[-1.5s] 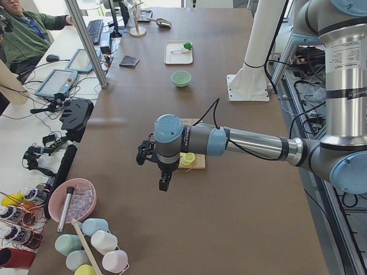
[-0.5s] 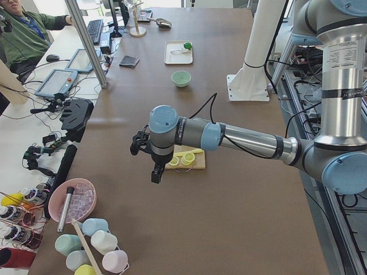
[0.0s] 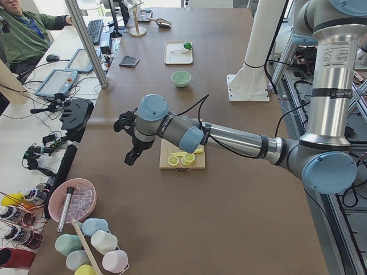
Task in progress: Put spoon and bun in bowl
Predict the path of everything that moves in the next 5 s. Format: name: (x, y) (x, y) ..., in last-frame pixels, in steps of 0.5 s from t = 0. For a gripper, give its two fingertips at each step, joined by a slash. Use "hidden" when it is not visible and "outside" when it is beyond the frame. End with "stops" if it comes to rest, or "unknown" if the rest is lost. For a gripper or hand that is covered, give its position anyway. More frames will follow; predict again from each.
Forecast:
white spoon: (179, 51) (179, 51) (179, 51) (179, 51) (179, 51) (179, 52) (179, 52) (180, 57) (181, 66) (181, 72) (180, 73)
left gripper: (128, 165)/(130, 163) (130, 158)/(131, 156) (131, 152)/(133, 150) (132, 149)/(134, 147) (132, 150)/(134, 148) (132, 150)/(134, 148) (132, 150)/(134, 148) (133, 150)/(134, 148) (133, 151)/(135, 149) (138, 148)/(140, 146) (147, 143)/(148, 141)
right gripper: outside outside (172, 42)/(173, 40) (173, 45)/(174, 44) (175, 52)/(176, 50) (175, 53)/(175, 51) (174, 53)/(175, 52) (174, 57)/(175, 56) (175, 65)/(176, 63) (174, 63)/(175, 61) (172, 54)/(173, 52)

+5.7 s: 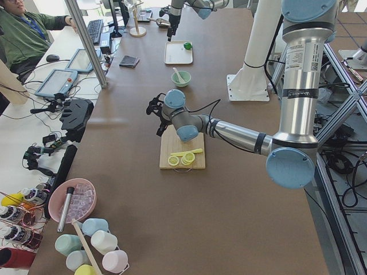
white bun: hidden hidden hidden (185, 131) (185, 111) (184, 90) (184, 77) (185, 80) stops
left gripper: (158, 136)/(160, 133) (167, 138)/(169, 134) (175, 140)/(177, 135) (181, 135)/(183, 130) (180, 113)/(182, 108) (179, 90)/(181, 86) (178, 75)/(180, 71) (176, 78)/(179, 73) (174, 80)/(177, 75) (165, 88)/(171, 82) (142, 111)/(154, 102)
right gripper: (169, 41)/(170, 39) (169, 33)/(170, 31) (169, 24)/(170, 22) (170, 18)/(171, 16) (170, 18)/(171, 16) (171, 18)/(172, 16) (171, 18)/(173, 17) (172, 18)/(173, 17) (175, 19)/(176, 17) (177, 19)/(178, 17) outside

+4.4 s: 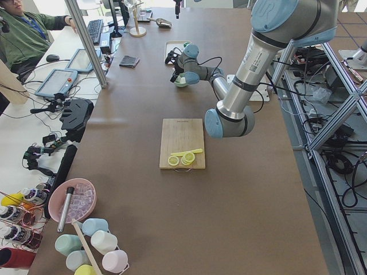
left gripper: (172, 81)/(175, 77) (149, 105)/(159, 96) (128, 131)/(145, 118) (132, 189)/(153, 170) (136, 193)/(151, 179) (139, 198)/(150, 188) (142, 202)/(149, 197) stops

